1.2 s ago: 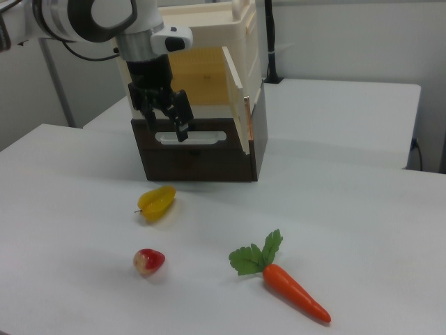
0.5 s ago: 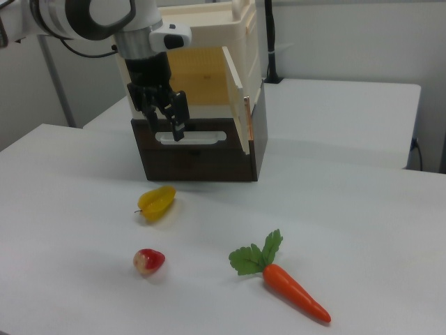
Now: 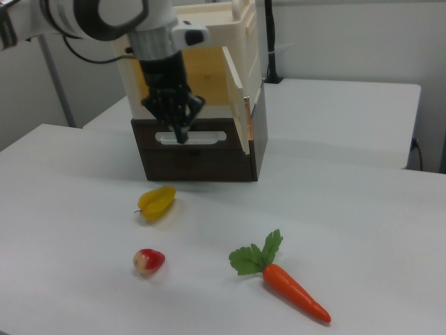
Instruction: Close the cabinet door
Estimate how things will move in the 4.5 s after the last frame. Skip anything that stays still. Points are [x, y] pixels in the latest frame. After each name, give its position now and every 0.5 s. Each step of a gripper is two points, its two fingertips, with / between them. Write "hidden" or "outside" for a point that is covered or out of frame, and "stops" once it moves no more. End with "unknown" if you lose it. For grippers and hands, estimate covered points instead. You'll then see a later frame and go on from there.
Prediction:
cream cabinet door: [236, 98] [236, 98] [236, 98] [225, 99] [198, 96] [183, 88] [184, 81] [184, 77] stops
black robot gripper: [179, 142]/[183, 143] [220, 135]/[225, 136] [262, 128]/[266, 129] [264, 120]/[268, 120] [213, 112]/[216, 112] [183, 105]/[188, 105] [174, 93]/[178, 93] [168, 91]/[171, 91] [168, 109]/[172, 109] [169, 125]/[173, 126]

